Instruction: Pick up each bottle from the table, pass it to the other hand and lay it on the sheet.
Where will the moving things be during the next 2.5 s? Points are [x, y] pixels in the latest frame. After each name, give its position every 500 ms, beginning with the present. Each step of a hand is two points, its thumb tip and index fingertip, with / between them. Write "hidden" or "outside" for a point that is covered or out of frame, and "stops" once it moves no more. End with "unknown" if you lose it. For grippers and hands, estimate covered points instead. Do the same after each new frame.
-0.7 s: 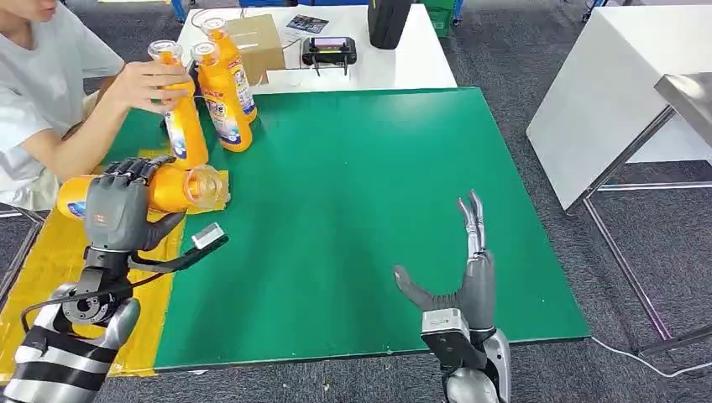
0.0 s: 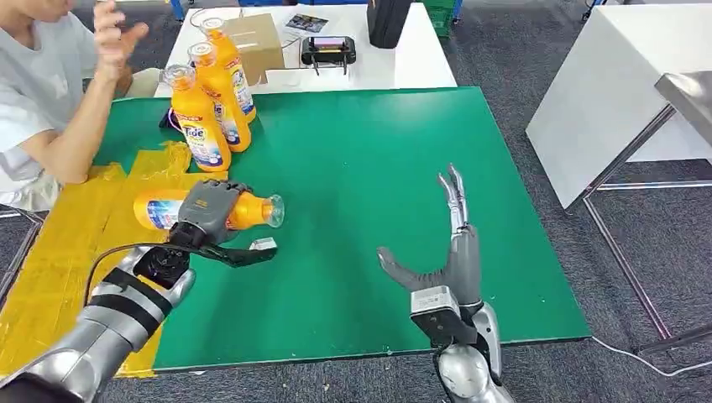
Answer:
orange detergent bottle: [205, 210] [185, 232] [191, 206] [190, 209] [189, 212] [188, 216]
left robot hand: [235, 232]/[250, 189] [219, 243]/[227, 209] [221, 238]/[228, 180] [242, 280]/[244, 223] [259, 314]/[258, 258] [266, 314]/[264, 262]
right robot hand: [379, 249]/[439, 175] [363, 247]/[417, 169] [363, 248]/[414, 173] [401, 280]/[453, 223] [432, 307]/[484, 263] [432, 311]/[478, 264]
person's hand: [146, 27]/[113, 3] [162, 68]/[171, 72] stops

